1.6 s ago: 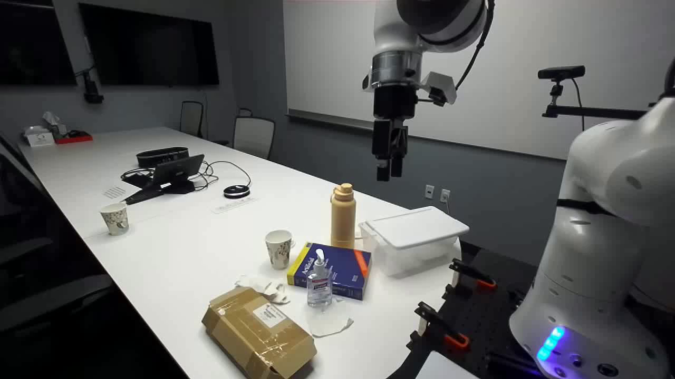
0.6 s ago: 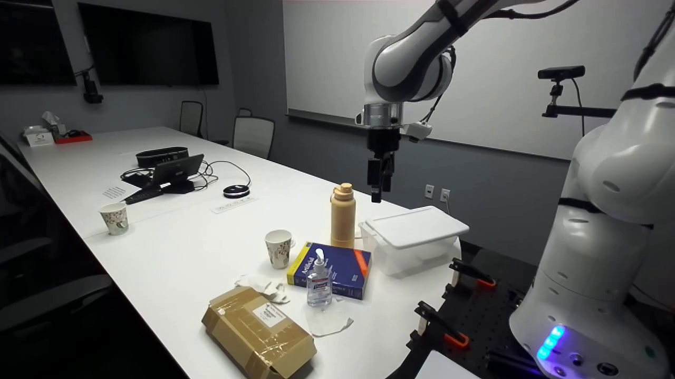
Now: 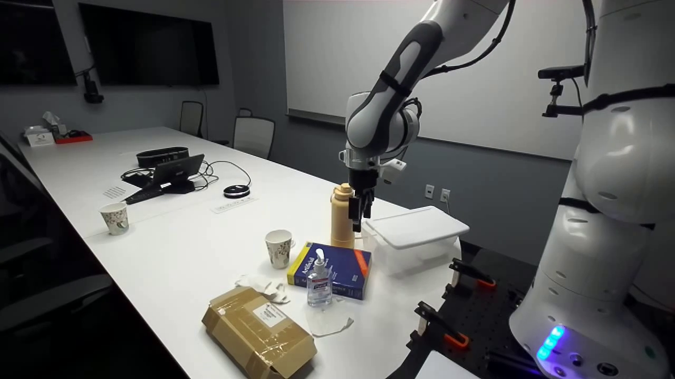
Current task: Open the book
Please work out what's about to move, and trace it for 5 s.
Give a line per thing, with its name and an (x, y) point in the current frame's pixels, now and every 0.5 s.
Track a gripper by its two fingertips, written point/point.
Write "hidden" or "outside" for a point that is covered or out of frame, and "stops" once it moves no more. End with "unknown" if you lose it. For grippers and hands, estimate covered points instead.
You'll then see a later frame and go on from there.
gripper: (366, 218)/(357, 231) (364, 218)/(354, 230) (360, 228)/(350, 240) (353, 240)/(342, 253) (351, 246)/(339, 260) (355, 247)/(342, 262) stops

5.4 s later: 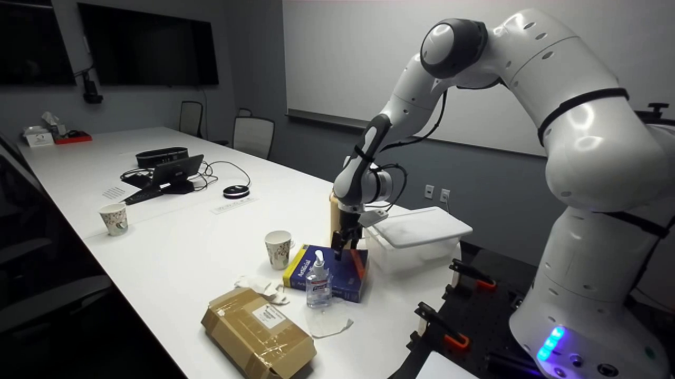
gripper: (353, 251)/(339, 259) (346, 252)/(333, 259) (342, 249)/(328, 255) (328, 240)/(316, 245) (323, 243)/(313, 246) (316, 240)/(309, 242) (311, 249)/(304, 251) (308, 257)/(302, 260) stops

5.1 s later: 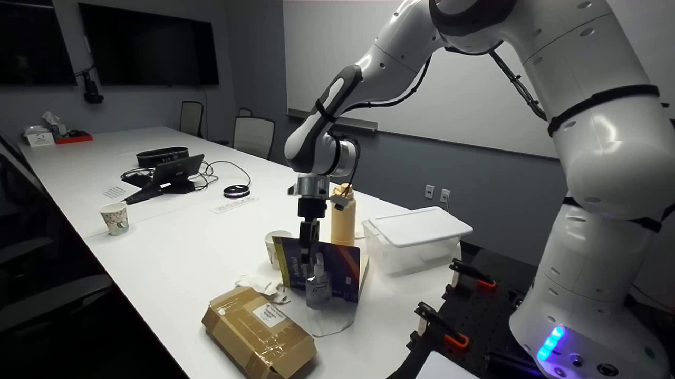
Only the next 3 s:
gripper: (311, 257)/(306, 263) (312, 254)/(306, 260) (314, 243)/(307, 250) (325, 232)/(315, 240) (332, 224)/(321, 233) (336, 217)/(324, 230) (339, 215)/(328, 229)

